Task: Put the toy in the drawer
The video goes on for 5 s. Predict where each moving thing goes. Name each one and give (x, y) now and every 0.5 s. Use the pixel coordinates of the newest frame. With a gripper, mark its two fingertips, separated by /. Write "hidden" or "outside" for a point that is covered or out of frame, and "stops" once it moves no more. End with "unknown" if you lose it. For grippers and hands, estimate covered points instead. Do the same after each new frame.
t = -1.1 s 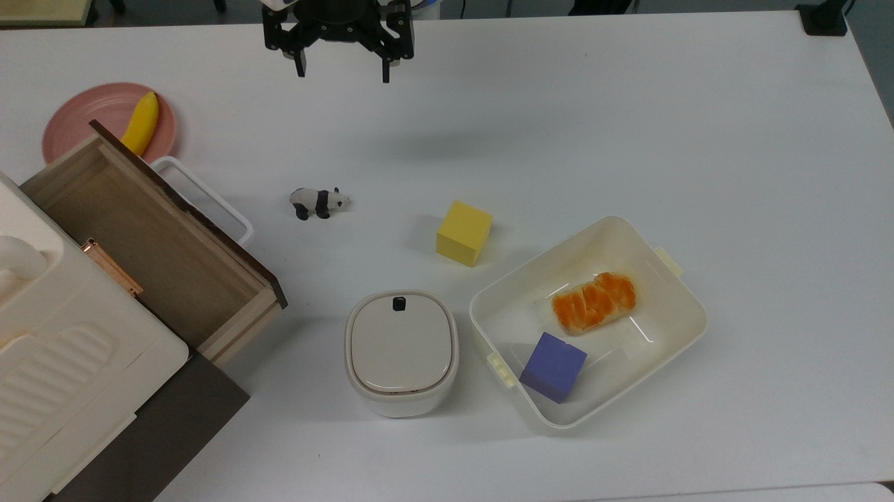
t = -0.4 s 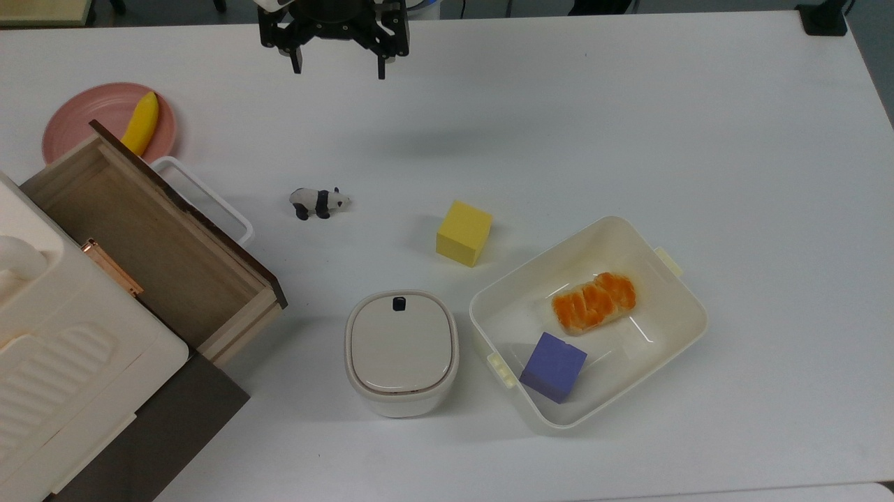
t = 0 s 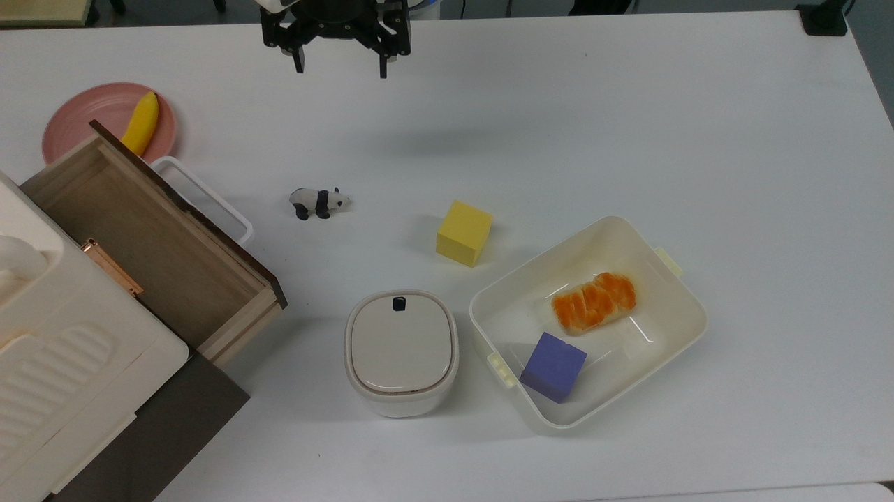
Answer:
panda toy: (319, 204) (319, 204) (319, 204) (319, 204) (319, 204) (319, 204) (319, 204) (317, 203) (304, 192) (278, 177) (219, 192)
gripper: (305, 67)/(380, 71) (311, 71)/(375, 74) (310, 73)/(376, 75) (293, 80)/(364, 87) (280, 122)/(346, 136) (279, 162)/(341, 160) (284, 202)/(337, 176) (310, 216)/(332, 204) (298, 196)/(324, 185) (258, 189)/(289, 179) (191, 207)/(224, 199)

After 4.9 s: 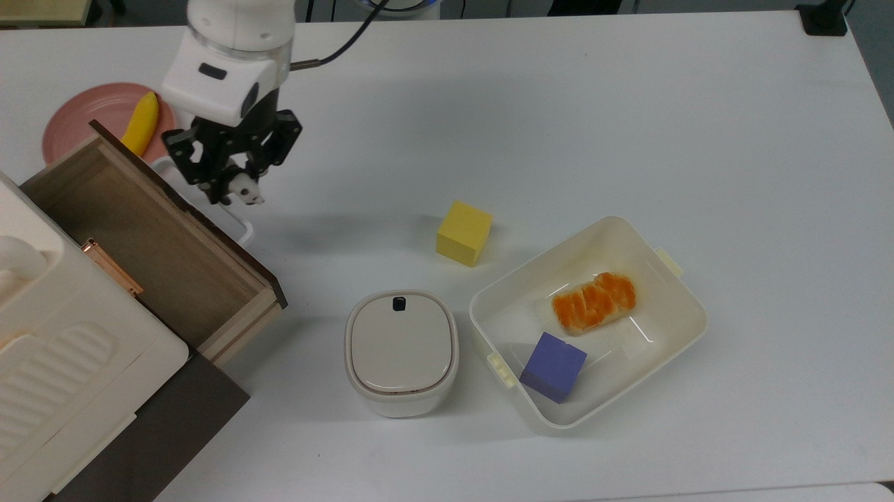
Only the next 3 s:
panda toy: (236, 183) (169, 221) (157, 271) (155, 284) stops
gripper: (213, 198)/(246, 190) (145, 238)/(180, 230) (119, 241)/(186, 228) (195, 215)/(270, 205) (287, 141)/(364, 137) (295, 60)/(372, 65) (294, 55)/(370, 61)

